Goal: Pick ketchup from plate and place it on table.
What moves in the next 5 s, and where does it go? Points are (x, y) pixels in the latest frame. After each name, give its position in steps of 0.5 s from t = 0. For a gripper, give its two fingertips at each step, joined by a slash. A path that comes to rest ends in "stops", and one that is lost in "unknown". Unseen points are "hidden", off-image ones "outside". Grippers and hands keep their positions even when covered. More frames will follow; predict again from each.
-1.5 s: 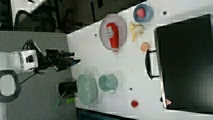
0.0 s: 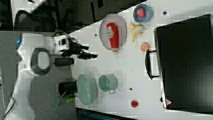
red ketchup bottle: (113, 37) (113, 37) (113, 37) (113, 37) (112, 35) (109, 36) (90, 40) (79, 45) (98, 56) (117, 66) (128, 72)
black robot gripper: (89, 48)/(98, 56) (98, 44)/(105, 50) (106, 40)/(113, 44) (114, 37)/(120, 38) (114, 37)/(118, 37) (111, 38)/(115, 38) (92, 42)/(97, 42) (82, 49)/(87, 49) (99, 59)/(105, 59) (117, 69)/(122, 70) (119, 74)/(124, 77)

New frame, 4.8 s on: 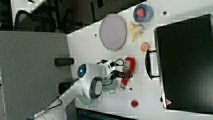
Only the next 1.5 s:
black robot gripper: (128, 75)/(133, 76) (105, 72)/(110, 78) (82, 70)/(88, 80) (62, 68)/(68, 82)

